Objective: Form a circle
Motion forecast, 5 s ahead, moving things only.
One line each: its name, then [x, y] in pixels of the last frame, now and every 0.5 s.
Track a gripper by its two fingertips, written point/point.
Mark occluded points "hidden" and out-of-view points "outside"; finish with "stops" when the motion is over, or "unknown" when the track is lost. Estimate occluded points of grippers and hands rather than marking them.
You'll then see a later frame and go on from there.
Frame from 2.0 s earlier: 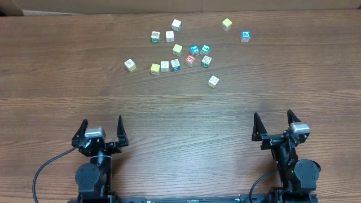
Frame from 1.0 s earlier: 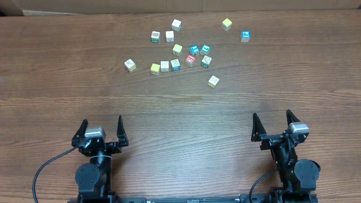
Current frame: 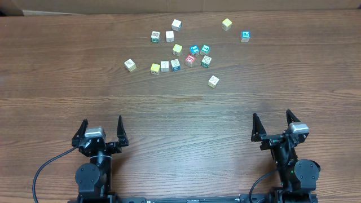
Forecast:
robot's left gripper: [88, 121]/[118, 118] [88, 121]/[118, 118] [88, 121]/[118, 118] [88, 121]/[118, 118] [88, 121]/[118, 118] [88, 121]/[118, 118] [88, 121]/[118, 118] [88, 121]/[118, 118] [89, 120]/[119, 118] [91, 120]/[121, 118] [84, 111]/[118, 113]

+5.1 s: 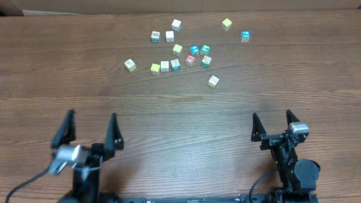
robot's left gripper: [76, 110]/[112, 113] [37, 104]/[88, 116] [59, 39]/[102, 42] [84, 48]/[118, 42] [73, 59]/[108, 49] [90, 65]/[90, 65] [92, 70]/[94, 70] [93, 76]/[96, 75] [101, 79]/[101, 79] stops

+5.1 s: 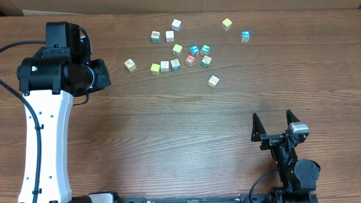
robot's left gripper: [101, 80]/[103, 80] [105, 80]/[105, 80] [120, 81]/[120, 81] [145, 82]/[148, 82] [177, 83]/[179, 82] [201, 89]/[201, 89] [205, 93]/[206, 93] [202, 91]/[203, 91] [197, 89]/[199, 89] [196, 89]/[199, 89] [190, 90]/[205, 88]

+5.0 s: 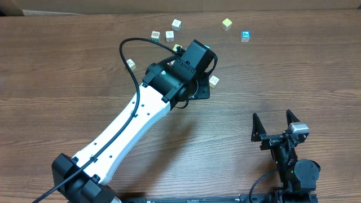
robot's left gripper: [190, 90]/[205, 88] [188, 90]/[207, 88] [190, 90]/[204, 89] [195, 89]/[195, 89] [185, 88]/[185, 88] [181, 82]/[181, 82] [186, 73]/[186, 73] [184, 69]/[184, 69] [168, 52]/[169, 52] [146, 45]/[147, 45] [151, 49]/[153, 49]

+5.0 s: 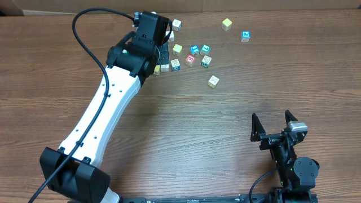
robot's left gripper: [151, 49]/[153, 49] [152, 51]/[170, 51] [156, 60]/[165, 60] [149, 67]/[157, 67] [148, 65]/[160, 66] [149, 63]/[161, 64] [149, 66]/[160, 68] [149, 68]/[159, 69] [151, 68]/[158, 69] [152, 66]/[158, 67] [152, 69]/[155, 70]

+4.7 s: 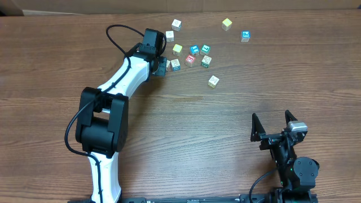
yellow-topped letter block: hidden hidden [170, 90] [183, 105] [185, 111] [183, 113] [183, 115] [183, 117] [182, 118] [181, 117] hidden
robot's left gripper: [153, 66]/[156, 67] [149, 67]/[152, 67] [161, 79]/[164, 79] [181, 99]/[184, 99] [182, 106]/[186, 107] [180, 109]/[184, 109] [178, 113]/[182, 113] [181, 112]/[185, 113] [180, 115]/[183, 116] [177, 113]/[181, 114] [175, 112]/[183, 114]

